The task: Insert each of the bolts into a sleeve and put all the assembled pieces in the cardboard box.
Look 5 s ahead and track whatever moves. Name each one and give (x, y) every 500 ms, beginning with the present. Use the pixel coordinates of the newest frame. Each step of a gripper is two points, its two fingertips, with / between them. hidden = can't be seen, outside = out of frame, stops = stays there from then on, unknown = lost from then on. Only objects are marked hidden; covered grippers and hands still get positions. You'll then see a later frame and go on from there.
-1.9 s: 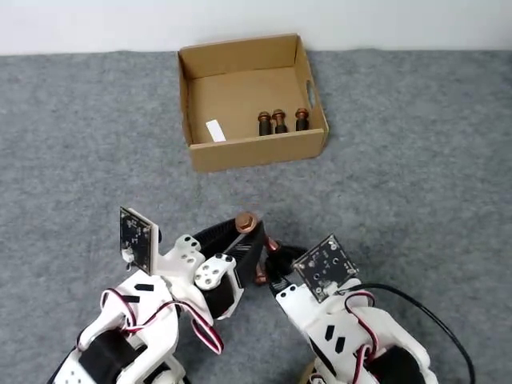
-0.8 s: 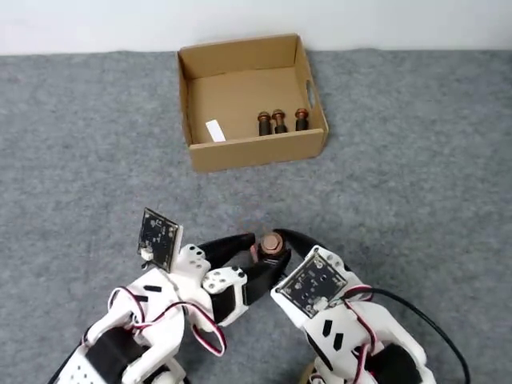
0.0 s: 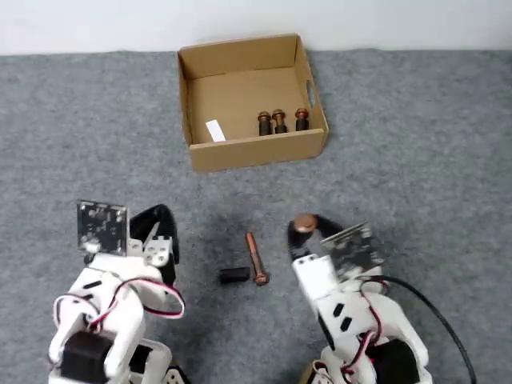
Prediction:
copper bolt: (304, 228) (334, 220) (326, 153) (288, 91) (262, 111) (253, 125) (250, 135) hidden (252, 134) stops
black sleeve: (302, 234) (333, 226) (324, 158) (293, 93) hidden hidden (244, 138) hidden (245, 138) stops
left gripper: (161, 207)/(167, 210) (159, 236)/(166, 238) (161, 238)/(168, 241) (160, 238)/(167, 241) (156, 238)/(163, 241) (154, 238)/(161, 241) (146, 236)/(153, 238) (124, 228)/(132, 231) stops
right gripper: (292, 227)/(312, 218) (320, 218)/(341, 217) (309, 155)/(333, 153) (276, 96)/(295, 94) (255, 121)/(273, 116) (252, 133)/(272, 126) (249, 148)/(272, 139) (235, 190)/(252, 179) (219, 252)/(230, 234) (225, 280)/(233, 261) (235, 278)/(242, 265)

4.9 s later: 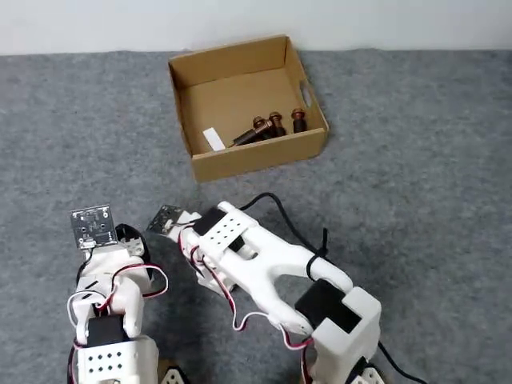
copper bolt: hidden hidden (256, 259) (256, 259) (256, 259) (256, 259) (256, 259) (256, 259) (254, 257) (252, 255) (228, 224)
black sleeve: hidden hidden hidden hidden (399, 270) (402, 270) (407, 270) (411, 270) stops
left gripper: (122, 226)/(131, 230) (124, 226)/(133, 229) (126, 226)/(134, 229) (131, 225)/(139, 228) (137, 228)/(146, 231) (164, 235)/(176, 238) (201, 244)/(219, 246) (238, 253)/(262, 254) (241, 252)/(261, 253) (244, 251)/(259, 252) (222, 225)/(232, 219)
right gripper: (230, 282)/(236, 268) (255, 261)/(265, 251) (280, 240)/(294, 234) (349, 238)/(365, 241) (384, 259)/(399, 266) (393, 266)/(409, 274) (396, 266)/(412, 276) (398, 266)/(416, 277) stops

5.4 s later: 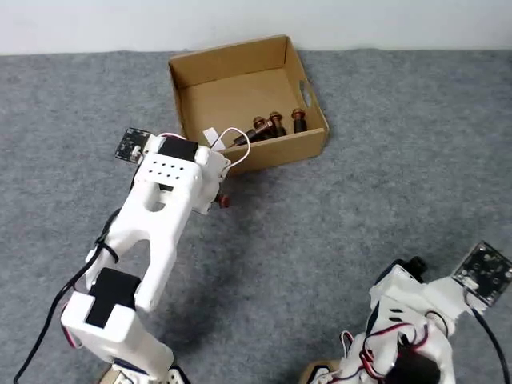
copper bolt: (205, 194) (220, 199) (220, 199) (220, 199) hidden hidden hidden hidden (238, 259) (241, 250) (241, 240)
black sleeve: (415, 267) (415, 267) (415, 267) (415, 267) (415, 267) (412, 266) (410, 265) (402, 262) (384, 257) (362, 253) (325, 259)
left gripper: (200, 199)/(205, 187) (204, 204)/(213, 186) (198, 197)/(218, 186) (201, 186)/(213, 201) (225, 193)/(226, 222) (237, 198)/(238, 221) (249, 203)/(250, 221) (251, 215)/(256, 227) (240, 238)/(252, 244) (237, 235)/(252, 239) (232, 223)/(247, 226)
right gripper: (402, 262)/(419, 274) (402, 262)/(419, 274) (402, 262)/(419, 274) (402, 262)/(419, 274) (401, 262)/(419, 273) (399, 262)/(417, 273) (397, 261)/(415, 272) (388, 259)/(407, 269) (371, 256)/(390, 264) (350, 255)/(370, 260) (313, 264)/(333, 263)

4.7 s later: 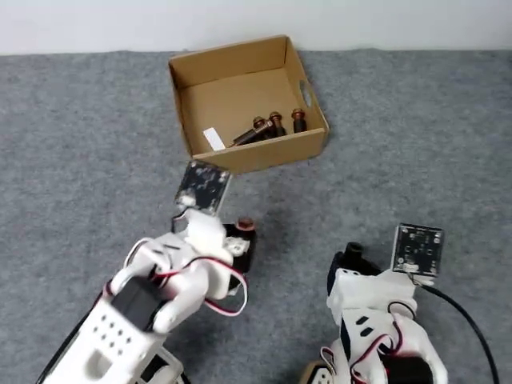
copper bolt: (242, 244) (240, 234) (244, 219) (261, 234) (271, 251) (274, 272) (284, 274) (310, 261) (341, 251) (351, 249) (351, 249)
black sleeve: (353, 253) (309, 262) (282, 269) (276, 272) (276, 274) (276, 279) (284, 279) (309, 267) (339, 256) (350, 254) (350, 254)
left gripper: (238, 227)/(253, 231) (228, 217)/(245, 220) (229, 203)/(246, 206) (247, 218)/(265, 222) (259, 237)/(276, 243) (261, 259)/(283, 270) (237, 246)/(260, 256) (189, 224)/(198, 227) (160, 230)/(167, 232) stops
right gripper: (341, 255)/(361, 259) (298, 269)/(317, 266) (273, 279)/(291, 271) (269, 281)/(286, 273) (269, 282)/(285, 273) (268, 284)/(285, 275) (274, 280)/(293, 272) (298, 266)/(318, 261) (327, 253)/(348, 254) (337, 251)/(358, 254) (337, 251)/(358, 254)

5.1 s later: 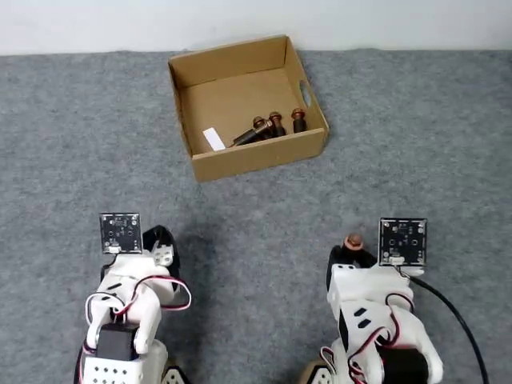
copper bolt: (252, 134) (252, 134) (252, 134) (252, 134) (253, 138) (257, 147) (265, 162) hidden hidden hidden hidden
black sleeve: (245, 138) (245, 138) (245, 138) (245, 138) (246, 141) (252, 151) (261, 163) hidden hidden hidden hidden
copper bolt: (351, 249) (354, 194) hidden hidden hidden hidden hidden hidden (313, 142) stops
black sleeve: (350, 254) (353, 200) hidden hidden hidden hidden hidden hidden (313, 142) stops
cardboard box: (246, 108) (246, 108) (246, 108) (246, 108) (245, 110) (246, 111) (256, 111) (261, 117) stops
bolt with black sleeve: (262, 131) (262, 131) (262, 131) (262, 131) (263, 133) (265, 137) (271, 141) hidden (274, 142) stops
bolt with black sleeve: (278, 127) (278, 127) (278, 127) (278, 127) (276, 129) (276, 132) (282, 134) hidden (286, 141) stops
bolt with black sleeve: (299, 123) (299, 123) hidden hidden hidden (288, 130) (294, 133) hidden (299, 141) stops
left gripper: (159, 227)/(166, 230) (162, 258)/(170, 262) stops
right gripper: (337, 250)/(358, 254) (339, 195)/(362, 198) (314, 169)/(334, 169) (289, 143)/(306, 139) (285, 132)/(301, 127) (294, 135)/(312, 131) (293, 145)/(313, 140) (293, 144)/(314, 139) (343, 157)/(362, 157) (380, 218)/(396, 223) (376, 244)/(389, 248)

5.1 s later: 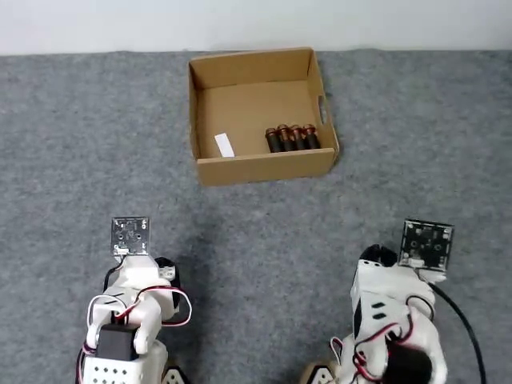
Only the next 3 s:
right gripper: (374, 247)/(386, 250) (366, 274)/(376, 276) (364, 280)/(374, 282) stops

